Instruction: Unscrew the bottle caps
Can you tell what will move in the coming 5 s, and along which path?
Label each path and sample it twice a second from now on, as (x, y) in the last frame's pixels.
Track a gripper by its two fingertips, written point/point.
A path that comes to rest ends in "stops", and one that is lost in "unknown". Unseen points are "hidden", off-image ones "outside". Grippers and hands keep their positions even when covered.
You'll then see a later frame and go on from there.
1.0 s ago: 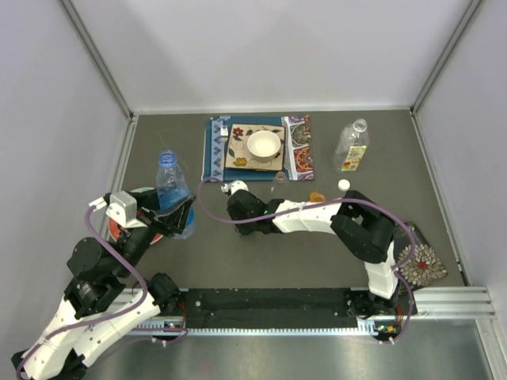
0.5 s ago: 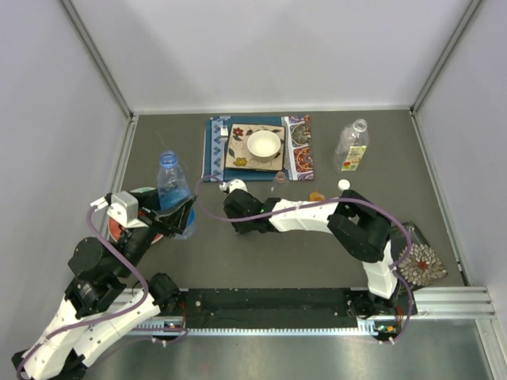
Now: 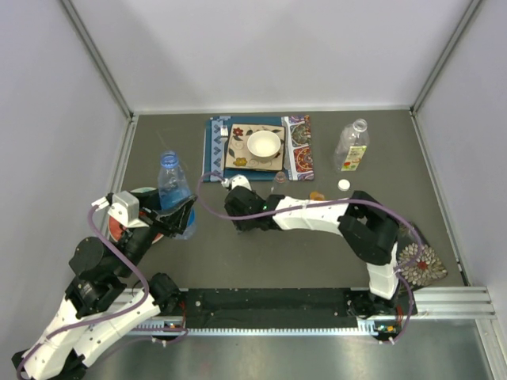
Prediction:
clear water bottle with blue label: (175, 197) (188, 194) (225, 203) (239, 206) (240, 201) (241, 181) (238, 174) (236, 176) (240, 182) stops
robot's left gripper: (179, 184)/(195, 193) (191, 181)/(207, 192) (242, 196)/(251, 212) (248, 197)/(256, 215) (245, 193)/(256, 215) (179, 180)/(209, 193) (163, 193)/(194, 201) (168, 196)/(198, 205) (171, 196)/(201, 206) stops
robot's right gripper: (238, 224)/(251, 217) (245, 151)/(269, 141) (251, 170)/(266, 150) (246, 180)/(259, 165) (248, 176)/(253, 169) (247, 153)/(255, 148) (231, 158)/(240, 153) (230, 160)/(238, 155) (232, 166)/(240, 162) (231, 172)/(246, 164) (229, 174)/(248, 164)

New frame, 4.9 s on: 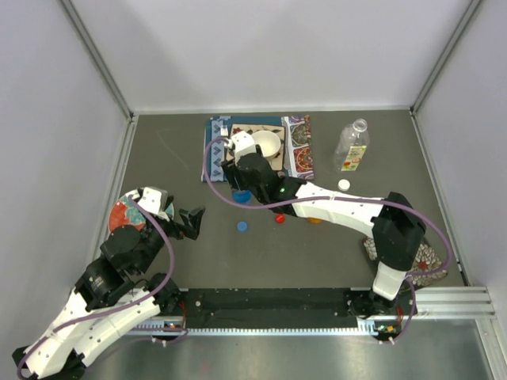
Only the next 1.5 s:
robot's left gripper: (173, 197)/(203, 206) (173, 197)/(203, 206) (174, 196)/(204, 205) (191, 195)/(220, 201)
robot's right gripper: (230, 174)/(248, 164) (227, 177)/(247, 165) (233, 160)/(259, 145) (324, 169)/(357, 160)

